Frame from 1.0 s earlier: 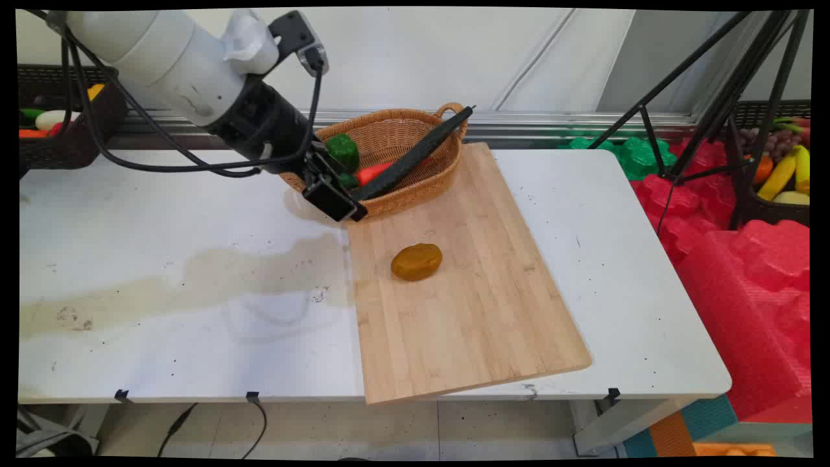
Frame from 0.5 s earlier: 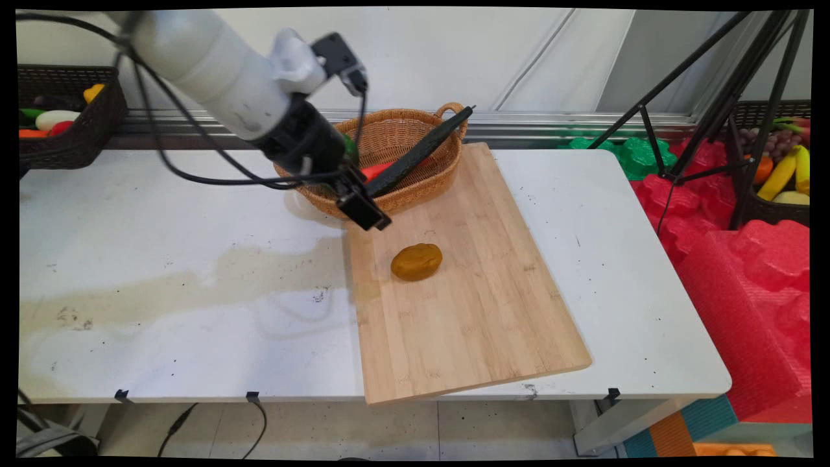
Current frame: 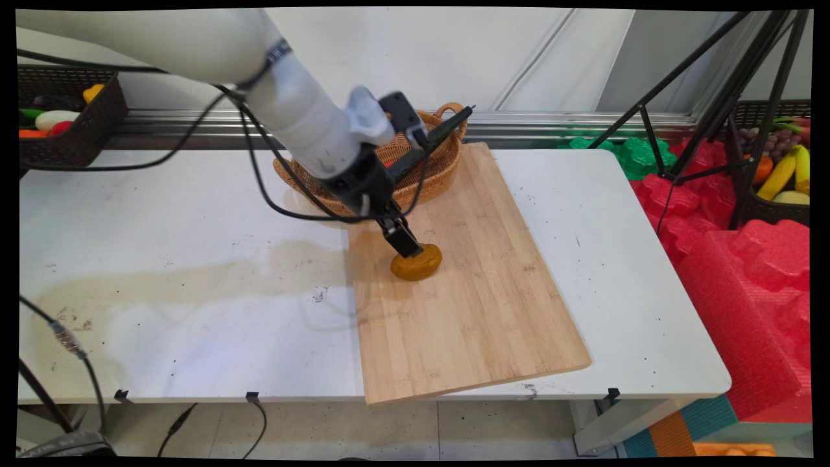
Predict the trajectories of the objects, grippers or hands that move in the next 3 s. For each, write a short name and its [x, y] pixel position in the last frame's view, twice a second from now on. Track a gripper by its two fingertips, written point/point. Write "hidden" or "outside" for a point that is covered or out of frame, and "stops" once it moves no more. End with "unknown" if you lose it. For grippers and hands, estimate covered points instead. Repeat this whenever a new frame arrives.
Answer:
brown potato: [416, 262] [416, 262] [416, 262] [424, 243] [440, 173] [430, 97] [402, 77]
black robot gripper: [411, 257]/[420, 250] [420, 268]/[422, 252] [429, 279]/[424, 254] [437, 256]/[430, 237] [455, 181]/[447, 166] [450, 99]/[441, 88] [423, 73]/[406, 71]

